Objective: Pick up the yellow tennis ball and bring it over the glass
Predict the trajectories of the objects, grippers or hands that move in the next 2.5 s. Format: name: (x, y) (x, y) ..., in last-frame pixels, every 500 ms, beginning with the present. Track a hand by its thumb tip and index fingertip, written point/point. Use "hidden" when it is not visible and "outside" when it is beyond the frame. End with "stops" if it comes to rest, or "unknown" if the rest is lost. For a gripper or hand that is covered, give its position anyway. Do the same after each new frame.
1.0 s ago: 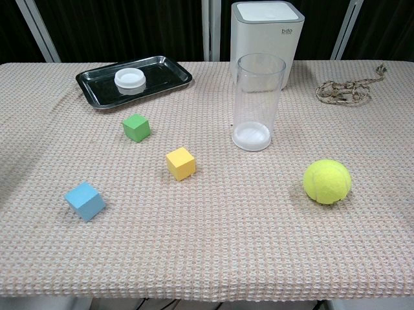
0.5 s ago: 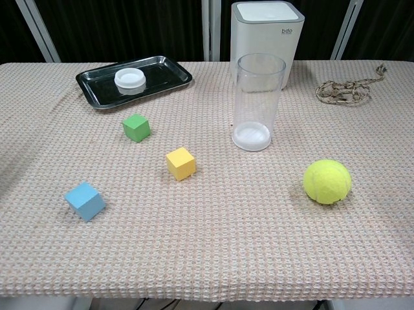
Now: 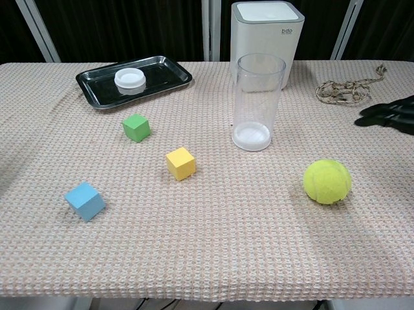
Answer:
yellow tennis ball: (327, 181) (327, 181) (330, 162) (340, 103) (314, 30) (278, 30)
five-fingered robot hand: (413, 184)/(355, 123) (365, 210)/(309, 149) (347, 187)/(298, 136) (351, 128)/(313, 84) (322, 54)/(291, 19) (288, 51)/(257, 17)

